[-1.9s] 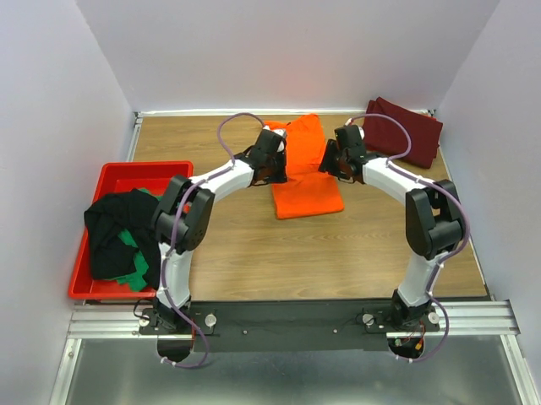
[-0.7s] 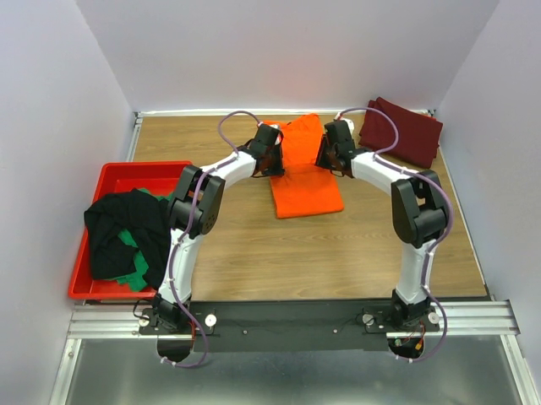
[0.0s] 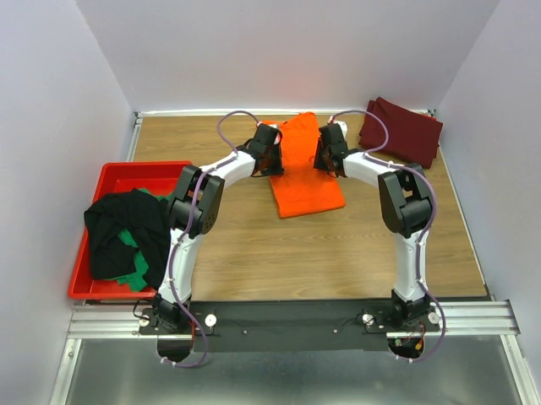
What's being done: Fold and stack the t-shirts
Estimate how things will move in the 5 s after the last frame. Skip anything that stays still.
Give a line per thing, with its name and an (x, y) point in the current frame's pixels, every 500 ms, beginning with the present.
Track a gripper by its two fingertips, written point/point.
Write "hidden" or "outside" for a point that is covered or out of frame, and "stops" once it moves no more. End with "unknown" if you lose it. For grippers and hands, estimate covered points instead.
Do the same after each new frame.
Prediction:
orange t-shirt: (303, 166) (299, 180) (298, 199) (298, 215) stops
robot's left gripper: (281, 172)/(281, 172) (278, 186)/(278, 186) (276, 217)/(276, 217) (264, 170)/(266, 169) (257, 162)/(265, 160) (262, 160)/(265, 159) (266, 158)/(266, 158) (266, 153)/(266, 153) (269, 149)/(269, 149) (261, 137)/(266, 135) (254, 183)/(256, 182)
robot's right gripper: (317, 163)/(326, 165) (318, 181)/(327, 183) (317, 215)/(327, 217) (304, 179)/(315, 181) (276, 198)/(288, 197) (267, 225)/(278, 223) (270, 236)/(281, 234) (269, 235)/(280, 233) (268, 235)/(280, 233) (271, 231)/(286, 228) (307, 203)/(325, 206)

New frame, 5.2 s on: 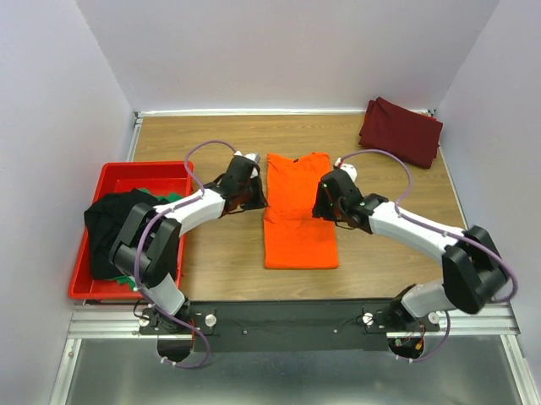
robot's left gripper: (267, 203)/(267, 203) (276, 206)/(276, 206) (274, 208)/(274, 208) (271, 197)/(271, 197) (270, 211)/(270, 211) (272, 212)/(272, 212) (264, 214)/(271, 213) (257, 250)/(266, 250) (263, 257)/(272, 257) (268, 261)/(276, 261) (266, 264)/(274, 263)
robot's right gripper: (313, 210)/(330, 213) (312, 211)/(328, 212) (316, 211)/(331, 212) (317, 210)/(332, 212) (317, 210)/(332, 212) (320, 211)/(335, 214) (328, 216)/(346, 221) (331, 260)/(344, 265) stops

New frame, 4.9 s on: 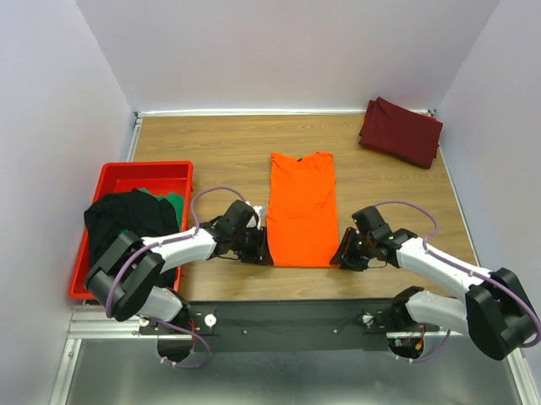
orange t-shirt: (303, 212) (303, 212) (304, 215) (303, 217) (303, 215) (300, 219) (299, 212) (298, 205) (300, 194) (297, 190) (297, 190)
robot's left gripper: (267, 263)/(274, 263) (270, 266)/(276, 265) (270, 263)/(270, 263) (272, 273)/(272, 273) (273, 255)/(273, 255) (273, 262)/(273, 262) (266, 230)/(266, 230) (271, 197)/(271, 197) (273, 175)/(273, 175) (250, 160)/(263, 155) (278, 163)/(278, 163)
robot's right gripper: (331, 262)/(341, 267) (331, 261)/(339, 265) (334, 266)/(334, 266) (335, 272)/(335, 272) (336, 253)/(336, 253) (337, 258)/(337, 258) (336, 227)/(336, 227) (330, 195)/(330, 195) (327, 173)/(328, 173) (316, 147)/(332, 152) (313, 165)/(322, 167)

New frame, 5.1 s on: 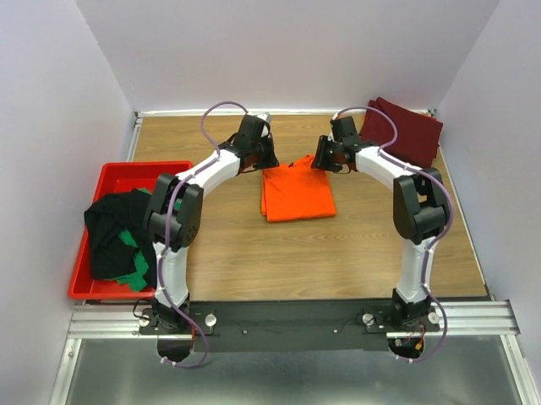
orange t-shirt: (297, 190) (294, 188) (294, 188) (298, 201) (306, 219) (309, 224) (309, 224) (309, 224) (309, 224) (306, 220) (296, 207)
robot's left gripper: (277, 163)/(277, 163) (268, 165)/(268, 165) (268, 148)/(269, 148) (276, 177)/(276, 177) (278, 214)/(279, 214) (262, 207)/(270, 206) (267, 222)/(276, 221) (270, 221)/(277, 220) (274, 218)/(277, 218) (273, 208)/(273, 208) (257, 193)/(257, 193)
robot's right gripper: (312, 166)/(321, 167) (309, 160)/(318, 162) (310, 161)/(319, 163) (315, 177)/(324, 180) (324, 195)/(334, 197) (325, 193)/(336, 196) (321, 196)/(332, 199) (321, 196)/(329, 198) (323, 196)/(326, 197) (329, 187)/(329, 187) (319, 168)/(320, 168)

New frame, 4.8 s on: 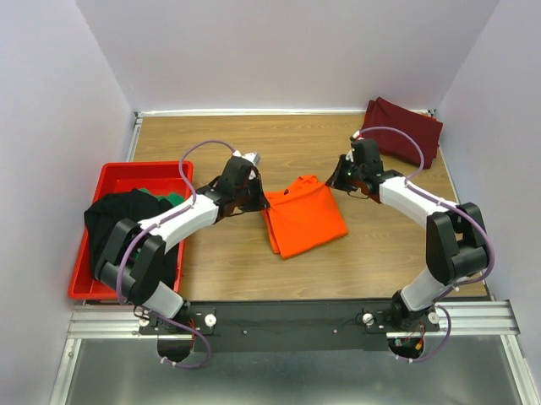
orange t-shirt: (303, 217) (286, 192) (292, 202) (298, 212) (294, 214) (288, 213) (287, 213) (288, 212) (284, 208) stops
robot's left gripper: (268, 204)/(268, 204) (251, 193)/(251, 193) (258, 198)/(258, 198) (262, 211)/(262, 211) (262, 203)/(262, 203) (246, 203)/(252, 201) (254, 192)/(254, 192) (263, 208)/(263, 208) (260, 196)/(263, 196) (272, 186)/(274, 186) (275, 216)/(276, 216)
robot's right gripper: (328, 183)/(328, 183) (302, 164)/(303, 164) (310, 182)/(310, 183) (327, 185)/(327, 185) (326, 177)/(327, 177) (312, 173)/(316, 174) (300, 182)/(304, 183) (299, 184)/(303, 185) (304, 180)/(318, 184) (309, 196)/(324, 200) (299, 203)/(313, 205)

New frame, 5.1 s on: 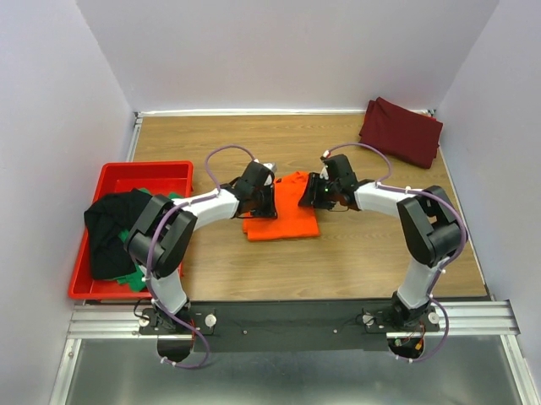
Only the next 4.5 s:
orange t-shirt: (282, 208) (287, 203) (306, 183) (324, 158) (352, 130) (372, 117) (381, 114) (385, 117) (389, 121) (392, 124)
robot's left gripper: (277, 215)/(277, 215) (281, 184)/(281, 184) (260, 159)/(261, 159) (253, 166)/(254, 166) (252, 166)/(252, 166) (253, 166)/(254, 166) (254, 166)/(254, 166) (255, 167)/(257, 167) (254, 166)/(256, 166) (247, 155)/(249, 155)
robot's right gripper: (299, 204)/(310, 206) (313, 199)/(313, 199) (329, 167)/(329, 167) (346, 135)/(346, 135) (367, 103)/(367, 103) (381, 86)/(381, 86) (403, 90)/(403, 90) (416, 108)/(444, 110) (382, 108)/(409, 117) (330, 171)/(355, 177)

